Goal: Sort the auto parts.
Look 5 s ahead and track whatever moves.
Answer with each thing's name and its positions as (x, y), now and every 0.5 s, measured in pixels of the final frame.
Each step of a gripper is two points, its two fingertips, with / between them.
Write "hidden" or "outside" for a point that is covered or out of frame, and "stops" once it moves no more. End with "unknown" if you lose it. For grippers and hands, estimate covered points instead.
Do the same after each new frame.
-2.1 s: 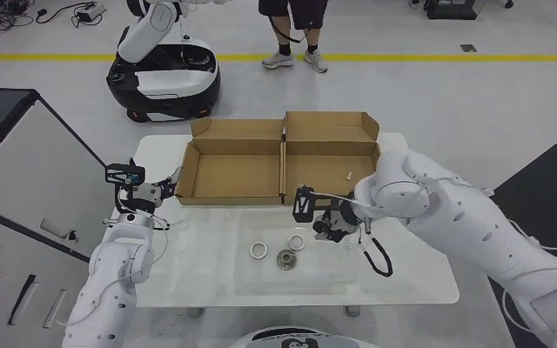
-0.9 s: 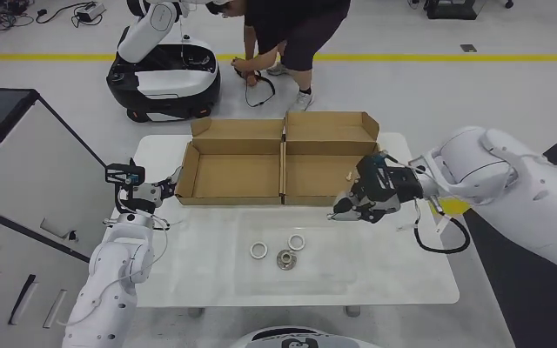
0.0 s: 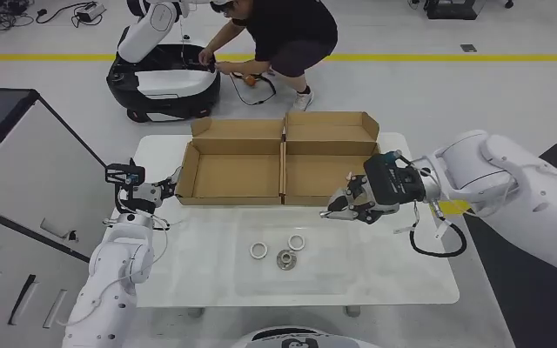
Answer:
small silver bolt: (323, 214) (321, 210) (330, 202) (373, 197) (440, 193) (435, 196) (411, 200) (388, 204) (443, 221) (402, 211) (388, 208)
robot's right gripper: (324, 210)/(324, 210) (322, 206)/(322, 205) (321, 198)/(320, 197) (366, 193)/(366, 192) (441, 179)/(440, 177) (441, 182)/(440, 180) (441, 182)/(440, 180) (366, 195)/(366, 194) (466, 211)/(465, 209) (382, 198)/(382, 196) (383, 197)/(382, 196)

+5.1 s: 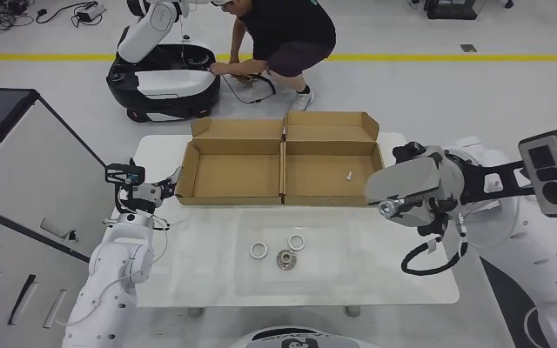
small silver bolt: (388, 208) (392, 183) (396, 158) (399, 137) hidden hidden hidden hidden hidden hidden hidden
robot's right gripper: (383, 197)/(382, 196) (412, 167)/(412, 166) (415, 130)/(415, 129) (399, 126)/(399, 125) (353, 111)/(353, 111) (336, 137)/(335, 136) (331, 147)/(331, 146) (331, 146)/(331, 146) (337, 152)/(337, 152) (338, 159)/(338, 158) (332, 171)/(332, 171)

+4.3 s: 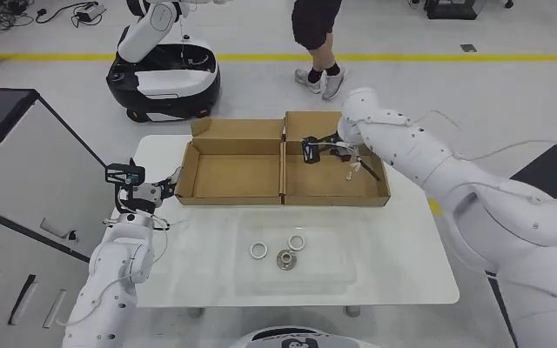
robot's right gripper: (339, 155)/(339, 155) (336, 168)/(336, 168) (327, 175)/(327, 175) (328, 180)/(328, 179) (329, 183)/(329, 181) (330, 187)/(328, 166) (322, 175)/(318, 134) (316, 164)/(309, 119) (323, 173)/(309, 123) (342, 187)/(326, 130) (368, 194)/(361, 130)

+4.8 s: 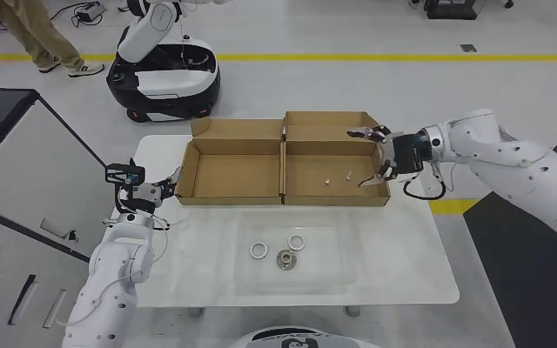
robot's left gripper: (128, 162)/(184, 169) (128, 162)/(184, 169) (128, 162)/(184, 169) (128, 162)/(184, 169) (154, 143)/(206, 176) (210, 160)/(243, 213) (248, 170)/(271, 227) (264, 178)/(284, 233) (279, 197)/(291, 256) (287, 199)/(297, 257) (287, 196)/(298, 255)
robot's right gripper: (359, 190)/(348, 128) (378, 200)/(376, 133) (381, 199)/(382, 131) stops

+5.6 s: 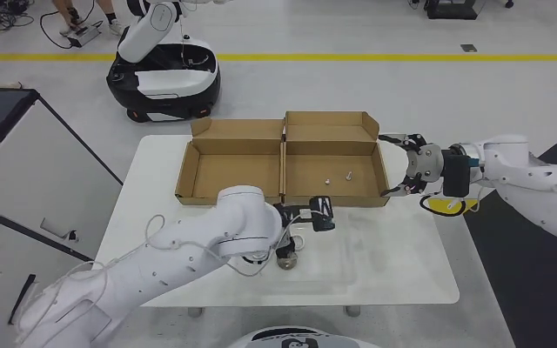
robot's left gripper: (286, 203)/(293, 262) (286, 209)/(291, 267) (286, 209)/(291, 267) (282, 214)/(291, 270) (282, 218)/(292, 272) (284, 227)/(290, 271) (283, 232)/(285, 268) (283, 236)/(285, 272) (283, 239)/(284, 271) (284, 244)/(285, 270) (283, 246)/(285, 270)

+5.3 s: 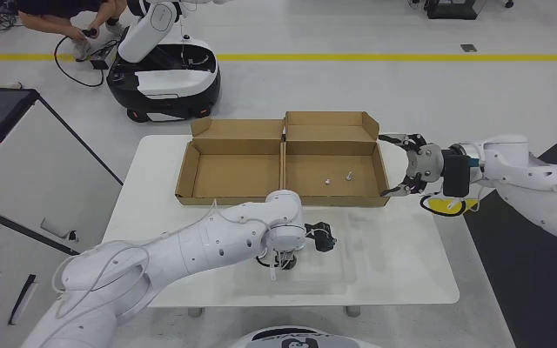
round metal flange: (286, 259) (286, 259) (286, 259) (286, 259) (286, 259) (287, 259) (290, 251) (294, 239) (300, 228) (310, 220) (305, 213)
robot's left gripper: (283, 245)/(284, 271) (284, 246)/(286, 272) (283, 247)/(285, 271) (283, 246)/(285, 268) (283, 247)/(285, 269) (283, 255)/(283, 263) (288, 247)/(288, 255) (289, 232)/(288, 240) (299, 221)/(299, 230) (309, 214)/(309, 224) (305, 208)/(305, 218)

